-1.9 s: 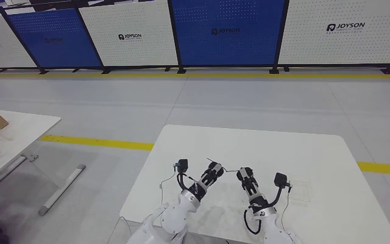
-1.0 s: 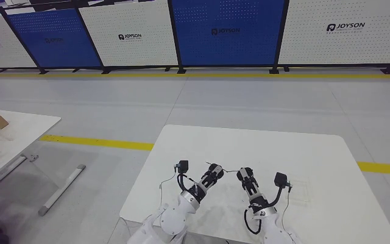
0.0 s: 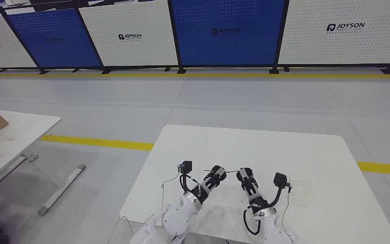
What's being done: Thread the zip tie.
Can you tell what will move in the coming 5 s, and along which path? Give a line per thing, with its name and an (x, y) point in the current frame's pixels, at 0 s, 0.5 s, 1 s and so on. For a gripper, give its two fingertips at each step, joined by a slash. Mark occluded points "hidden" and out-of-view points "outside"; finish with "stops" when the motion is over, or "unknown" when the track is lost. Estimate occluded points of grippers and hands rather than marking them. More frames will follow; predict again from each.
black zip tie: (225, 172) (226, 173) (226, 174) (228, 172) (228, 173) (228, 173) (227, 172) (223, 163) (223, 161) (224, 161) (226, 164)
robot's left gripper: (224, 167)/(224, 167) (225, 169)/(225, 169) (225, 170)/(225, 169) (217, 169)/(225, 165) (222, 168)/(223, 168) (223, 169)/(223, 169) (223, 169)/(223, 169) (216, 159)/(216, 159) (215, 158)/(215, 158) (217, 159)/(217, 159) (221, 163)/(221, 163)
robot's right gripper: (240, 168)/(240, 168) (238, 168)/(238, 168) (237, 169)/(237, 169) (239, 169)/(239, 169) (239, 169)/(239, 169) (238, 169)/(238, 169) (235, 168)/(236, 170) (235, 171)/(247, 178) (236, 172)/(253, 178) (232, 174)/(255, 179) (228, 177)/(253, 178)

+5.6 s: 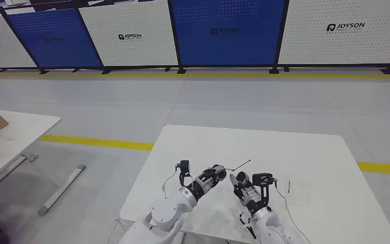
black zip tie: (230, 168) (231, 170) (233, 172) (232, 172) (231, 172) (230, 172) (229, 173) (229, 173) (228, 172) (227, 171) (219, 163)
robot's left gripper: (223, 166)/(223, 165) (225, 168)/(225, 168) (226, 169)/(226, 169) (227, 170)/(227, 170) (227, 170)/(227, 170) (226, 168)/(226, 168) (226, 168)/(226, 167) (226, 172)/(226, 172) (226, 176)/(226, 176) (223, 168)/(223, 168) (215, 160)/(215, 160)
robot's right gripper: (228, 175)/(238, 174) (228, 174)/(237, 173) (227, 175)/(237, 173) (228, 174)/(236, 173) (233, 173)/(233, 173) (233, 174)/(233, 174) (232, 174)/(232, 174) (231, 174)/(232, 174) (231, 175)/(231, 175) (229, 176)/(242, 173) (245, 182)/(266, 176)

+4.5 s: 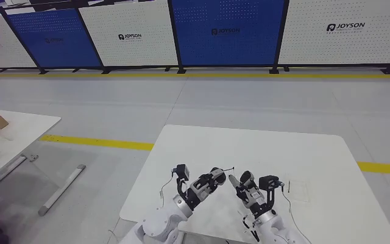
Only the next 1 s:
black zip tie: (227, 171) (219, 163) (212, 164)
robot's left gripper: (223, 168)/(223, 168) (215, 160)/(215, 160) (208, 162)/(208, 162)
robot's right gripper: (229, 176)/(242, 173) (245, 182)/(266, 176) (326, 192)/(326, 196)

